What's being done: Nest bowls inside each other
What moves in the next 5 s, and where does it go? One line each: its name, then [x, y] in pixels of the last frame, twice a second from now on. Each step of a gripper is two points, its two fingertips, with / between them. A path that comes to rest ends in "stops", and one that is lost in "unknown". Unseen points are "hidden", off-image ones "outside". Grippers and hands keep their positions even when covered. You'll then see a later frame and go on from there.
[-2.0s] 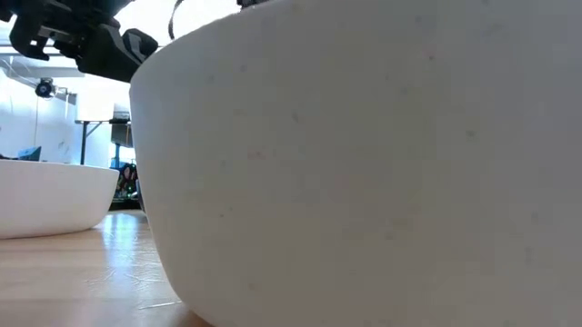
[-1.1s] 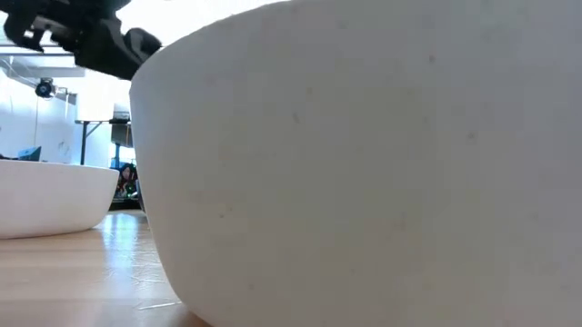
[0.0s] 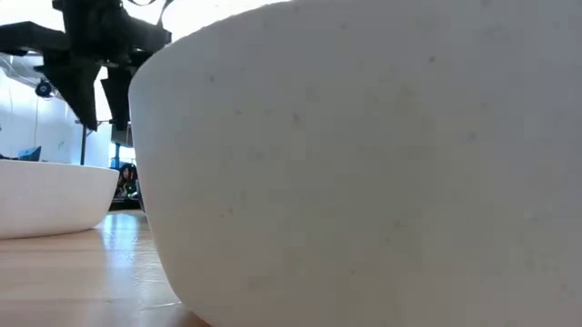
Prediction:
white bowl: [27, 199] [27, 199] [27, 199] [27, 199] [63, 175] [151, 117] [234, 64] [284, 32] hidden hidden hidden
robot's left gripper: [125, 128]/[100, 129] [105, 144]/[83, 141] [103, 168]/[82, 165] [92, 183]/[80, 181] [102, 170]/[102, 170] [190, 86]/[190, 86] [262, 16]/[262, 16] [321, 49]/[321, 49] [342, 99]/[342, 99] [336, 110]/[336, 110] [336, 126]/[336, 126]
robot's right gripper: [414, 8]/[408, 14] [417, 4]/[411, 11] [415, 2]/[410, 7] [415, 2]/[410, 8] [415, 2]/[410, 8] [416, 12]/[411, 17] [427, 26]/[423, 30] [430, 58]/[428, 60] [437, 81]/[435, 82] stops

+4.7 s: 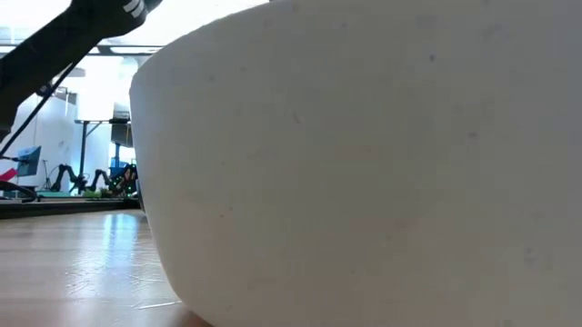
robot's left gripper: [337, 107]/[337, 107] [339, 136]/[339, 135] [332, 96]/[326, 88] [220, 87]/[205, 68] [49, 58]/[0, 20] outside outside [60, 101]/[60, 101] [221, 62]/[221, 62] [298, 55]/[298, 55] [339, 87]/[339, 87]
robot's right gripper: [437, 81]/[435, 82] [437, 80]/[435, 82] [437, 79]/[434, 81] [441, 96]/[438, 97] [433, 73]/[430, 75] [429, 57]/[427, 59] [429, 55]/[426, 57] [428, 52]/[426, 55] [454, 32]/[449, 36] [464, 44]/[459, 47] [466, 50]/[460, 53]

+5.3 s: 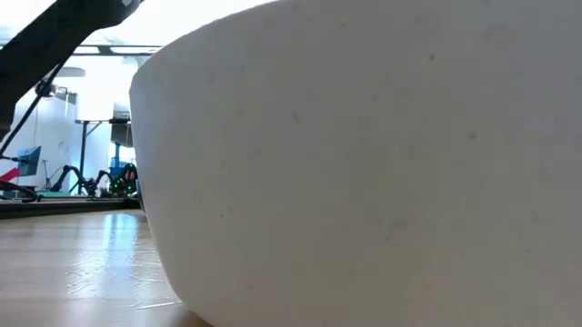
robot's left gripper: [340, 91]/[340, 91] [333, 113]/[333, 113] [326, 90]/[321, 85] [275, 81]/[266, 69] [258, 64]/[249, 48] [263, 89]/[255, 77] [274, 88]/[265, 76] [283, 100]/[275, 88] [288, 75]/[280, 59] [290, 91]/[280, 76] [288, 74]/[277, 58]
robot's right gripper: [466, 49]/[460, 52] [466, 50]/[460, 52] [462, 45]/[457, 48] [403, 50]/[401, 53] [348, 78]/[347, 81] [328, 98]/[327, 101] [343, 86]/[342, 89] [344, 105]/[342, 108] [343, 96]/[341, 99] [349, 83]/[347, 86] [349, 69]/[347, 72]

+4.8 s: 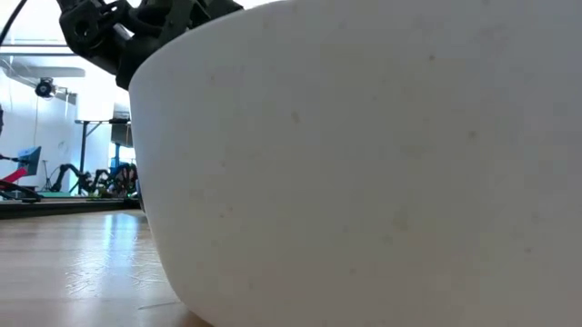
white speckled bowl: [427, 168] [427, 168] [427, 168] [427, 168] [427, 168] [424, 168] [398, 142] [326, 2] [320, 12] [331, 28] [332, 54]
robot's left gripper: [291, 90]/[280, 76] [263, 50]/[249, 32] [211, 38]/[182, 19] [207, 56]/[181, 39] [202, 52]/[175, 35] [202, 51]/[174, 34] [202, 51]/[174, 34] [196, 56]/[168, 39] [199, 45]/[183, 35] [189, 60]/[176, 54] [190, 60]/[176, 54]
robot's right gripper: [351, 86]/[348, 89] [372, 37]/[369, 41] outside outside/[458, 35] outside/[486, 103] [543, 126]/[530, 127] [517, 75]/[517, 75] outside outside outside [356, 31]/[356, 31]

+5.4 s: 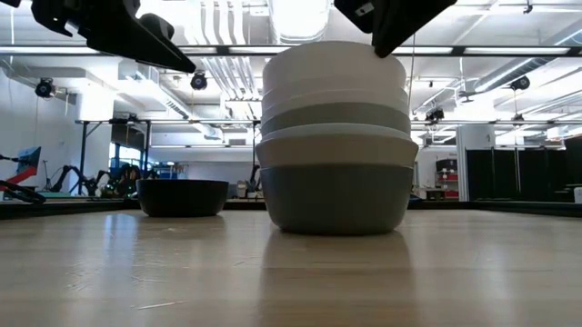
white speckled bowl: [335, 86] [334, 91] [333, 95] stops
black bowl: [182, 198] [182, 198] [182, 198] [182, 198] [182, 198] [182, 198] [182, 198] [182, 198] [184, 193] [195, 169] [246, 39]
robot's left gripper: [190, 63]/[177, 58] [191, 65]/[178, 60] [191, 65]/[178, 60] [191, 65]/[178, 60] [191, 65]/[178, 60] [187, 88]/[179, 88] [208, 122]/[211, 119] [205, 166]/[208, 165] [199, 193]/[200, 194] [196, 155]/[196, 155] [206, 42]/[206, 42]
robot's right gripper: [360, 60]/[360, 60] [362, 68]/[362, 68] [362, 83]/[362, 83] [364, 73]/[359, 76] [356, 43]/[347, 49] [417, 64]/[409, 69] outside outside outside [408, 6]/[406, 10] [405, 15]/[403, 19]

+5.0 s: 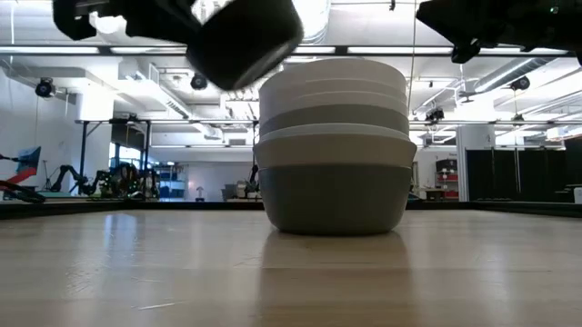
black bowl: [246, 39] [273, 0] [321, 21] [332, 34] [334, 44] [340, 67] [332, 68] [335, 66] [346, 67] [343, 82] [340, 89]
robot's left gripper: [206, 42]/[206, 42] outside [254, 18]/[254, 18] [269, 24]/[269, 24] [262, 46]/[262, 46] [266, 65]/[266, 65] [256, 66]/[256, 66] [256, 64]/[256, 64] [263, 65]/[263, 65] [271, 74]/[269, 74] [274, 68]/[254, 66]
robot's right gripper: [405, 15]/[403, 19] [403, 22]/[402, 26] [402, 30]/[401, 33] [404, 41]/[403, 44] [403, 44]/[403, 46] [403, 47]/[402, 49] stops

